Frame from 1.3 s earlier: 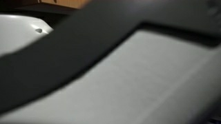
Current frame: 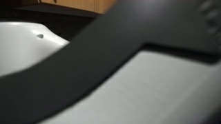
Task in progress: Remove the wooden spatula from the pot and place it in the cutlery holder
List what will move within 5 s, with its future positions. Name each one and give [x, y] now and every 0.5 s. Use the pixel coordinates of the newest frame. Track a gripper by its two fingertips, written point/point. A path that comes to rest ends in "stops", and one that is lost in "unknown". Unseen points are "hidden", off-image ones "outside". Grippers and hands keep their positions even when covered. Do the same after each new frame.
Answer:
wooden spatula: hidden hidden hidden hidden hidden [30, 115] [36, 89] [27, 61] [30, 59] [30, 67] [28, 77]
black two-finger gripper: outside outside outside outside outside [21, 114]/[28, 111] [22, 81]/[29, 79] [18, 55]/[24, 54] [23, 59]/[29, 56] [24, 71]/[29, 67] [19, 80]/[25, 75]

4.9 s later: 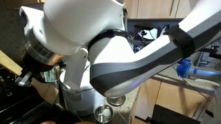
wooden spatula: [28, 79] [27, 68] [26, 56] [28, 50] [30, 47] [42, 43] [66, 40] [84, 38] [87, 37] [87, 40] [89, 44]
black two-finger gripper: [20, 82]/[26, 77] [17, 70]/[24, 66] [16, 59]/[24, 55] [18, 56]/[27, 51] [19, 53]/[29, 48] [33, 48]/[42, 44] [59, 44]/[66, 41] [78, 40]/[85, 38] [82, 35]/[88, 34] [83, 36]/[88, 35] [86, 40]/[91, 40]

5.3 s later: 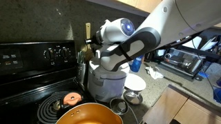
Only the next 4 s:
wooden spatula: [88, 45] [88, 48] [89, 48] [89, 50] [87, 54] [84, 61] stops
black two-finger gripper: [86, 42]/[90, 41] [83, 43]/[94, 41] [84, 41]/[95, 39] [85, 39]/[97, 37] [85, 42]/[97, 42] [83, 50]/[95, 50] [86, 51]/[97, 50] [89, 53]/[102, 53] [92, 56]/[107, 56]

